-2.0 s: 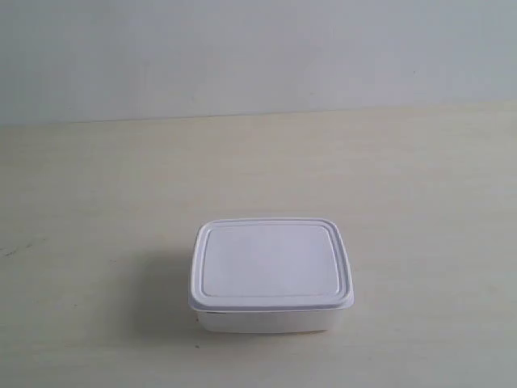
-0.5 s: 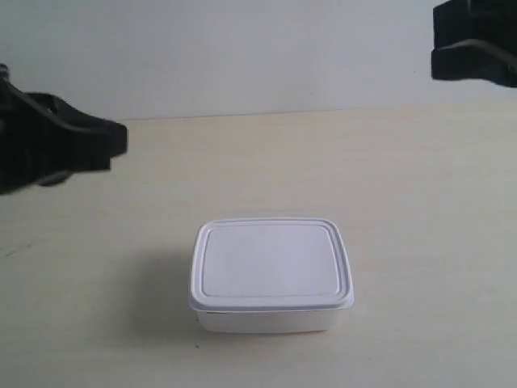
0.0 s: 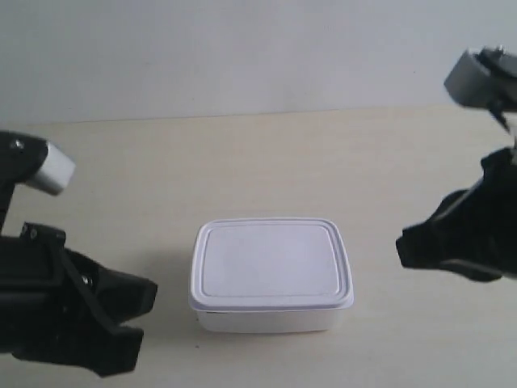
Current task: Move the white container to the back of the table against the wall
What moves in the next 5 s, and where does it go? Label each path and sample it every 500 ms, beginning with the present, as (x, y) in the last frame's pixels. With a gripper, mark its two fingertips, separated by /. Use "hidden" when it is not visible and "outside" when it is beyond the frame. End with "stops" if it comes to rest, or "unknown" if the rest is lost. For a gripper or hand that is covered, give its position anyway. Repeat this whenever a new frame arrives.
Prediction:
white lidded container: (271, 275) (271, 275) (271, 275) (271, 275) (272, 274) (276, 270) (277, 264) (277, 254) (277, 239) (281, 226) (284, 215)
robot's left gripper: (152, 293)/(152, 294) (189, 349)/(190, 350) (215, 354)/(216, 355) (229, 361)/(229, 361) (216, 334)/(216, 334) (228, 318)/(229, 318) (241, 319)/(242, 319) (237, 300)/(238, 300) (251, 278)/(252, 278) (234, 271)/(235, 271) (249, 247)/(249, 247)
robot's right gripper: (398, 256)/(398, 256) (388, 335)/(388, 335) (346, 352)/(347, 352) (341, 349)/(342, 349) (334, 334)/(334, 334) (333, 325)/(333, 325) (332, 316)/(333, 316) (332, 303)/(333, 303) (306, 286)/(306, 286) (316, 267)/(317, 267) (326, 253)/(326, 253)

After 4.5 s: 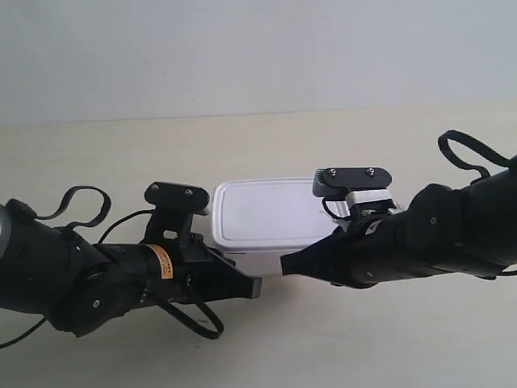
white lidded container: (281, 226) (284, 215) (286, 203) (287, 189) (286, 175) (284, 162) (281, 152) (277, 144) (272, 137) (272, 131) (271, 127)
robot's left gripper: (234, 271)/(235, 271) (249, 247)/(249, 247) (252, 244)/(253, 244) (240, 220)/(240, 220) (243, 216)/(243, 216) (237, 195)/(237, 195) (243, 185)/(243, 185) (237, 173)/(237, 173) (232, 167)/(233, 167) (236, 155)/(237, 156) (226, 151)/(226, 151)
robot's right gripper: (316, 267)/(317, 267) (326, 253)/(326, 253) (312, 244)/(313, 244) (319, 222)/(319, 222) (305, 219)/(305, 219) (296, 192)/(296, 192) (301, 184)/(301, 184) (296, 179)/(296, 179) (285, 168)/(285, 168) (279, 155)/(279, 155) (282, 146)/(283, 146)

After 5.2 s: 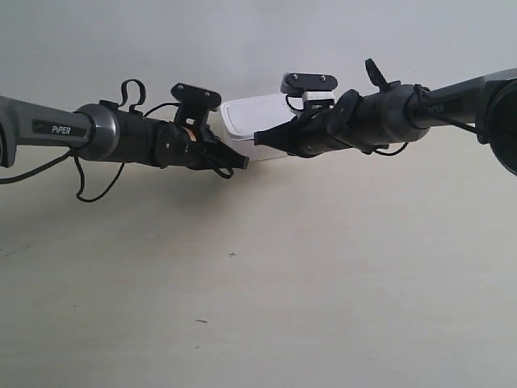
white lidded container: (271, 127) (268, 122) (266, 119) (264, 118) stops
robot's left gripper: (224, 154)/(224, 154) (220, 155)/(220, 155) (218, 152)/(218, 152) (213, 148)/(213, 148) (213, 146)/(213, 146) (213, 145)/(213, 145) (212, 152)/(212, 152) (199, 147)/(200, 147) (141, 9)/(141, 10) outside outside
robot's right gripper: (283, 145)/(283, 145) (278, 139)/(278, 139) (271, 139)/(271, 139) (271, 138)/(271, 138) (270, 136)/(270, 136) (268, 134)/(269, 134) (264, 140)/(264, 140) (299, 140)/(300, 140) outside outside outside

